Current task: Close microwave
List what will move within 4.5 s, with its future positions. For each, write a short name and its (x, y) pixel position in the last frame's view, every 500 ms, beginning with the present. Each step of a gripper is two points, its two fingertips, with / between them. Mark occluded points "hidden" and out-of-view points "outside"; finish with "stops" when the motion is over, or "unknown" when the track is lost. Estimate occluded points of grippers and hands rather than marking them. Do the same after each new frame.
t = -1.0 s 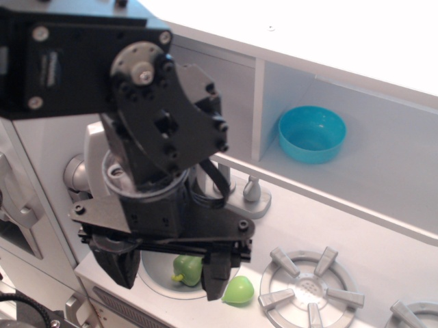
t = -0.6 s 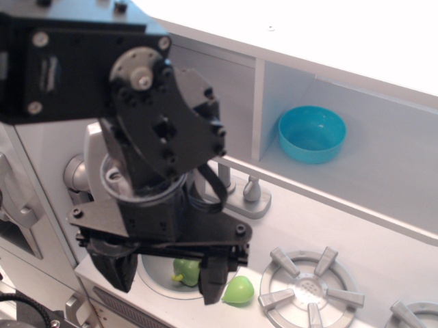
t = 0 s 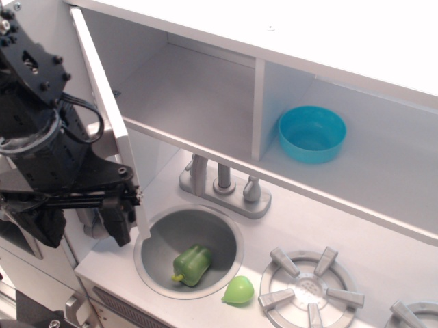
microwave door with gray handle: (111, 124) (115, 124) (126, 120) (131, 118) (155, 108) (164, 98) (168, 95) (171, 91) stops
black two-finger gripper: (54, 246)/(123, 245) (32, 223)/(99, 220) (11, 174)/(81, 161) (40, 145)/(106, 128) (80, 130)/(140, 113) (113, 136)/(171, 118) (130, 137)/(186, 120) (132, 138)/(188, 119) (103, 160)/(165, 141) (49, 195)/(113, 181)

